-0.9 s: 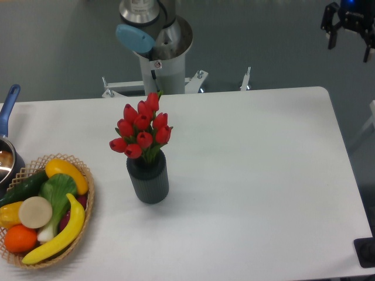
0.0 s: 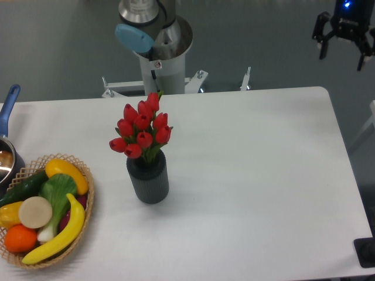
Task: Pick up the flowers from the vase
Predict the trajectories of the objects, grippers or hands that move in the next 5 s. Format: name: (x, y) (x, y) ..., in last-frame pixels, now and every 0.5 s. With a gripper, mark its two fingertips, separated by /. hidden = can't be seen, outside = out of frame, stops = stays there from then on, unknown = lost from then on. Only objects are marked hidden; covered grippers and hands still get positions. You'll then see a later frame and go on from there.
gripper: (361, 67)/(325, 58) (333, 91)/(296, 85) (304, 116)/(267, 107) (265, 138)/(232, 125) (234, 149)/(206, 131) (195, 157)/(173, 136) (173, 155)/(151, 132) (159, 151)/(139, 128) (151, 154)/(131, 129) (153, 158)/(133, 133) (150, 158)/(130, 132)

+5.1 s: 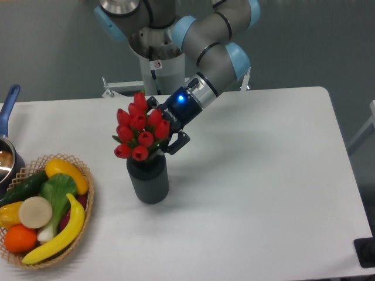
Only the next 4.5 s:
red tulip bouquet: (141, 134) (135, 135) (137, 131) (138, 121) (135, 101) (146, 82) (205, 76) (315, 80) (362, 90) (368, 100)
gripper: (149, 157)/(129, 133) (142, 155)/(130, 140) (144, 154)/(132, 139) (145, 145)/(130, 129) (143, 129)/(126, 112) (137, 103)/(118, 85) (201, 96)/(177, 81) (324, 100)/(295, 92) outside/(348, 99) outside/(352, 110)

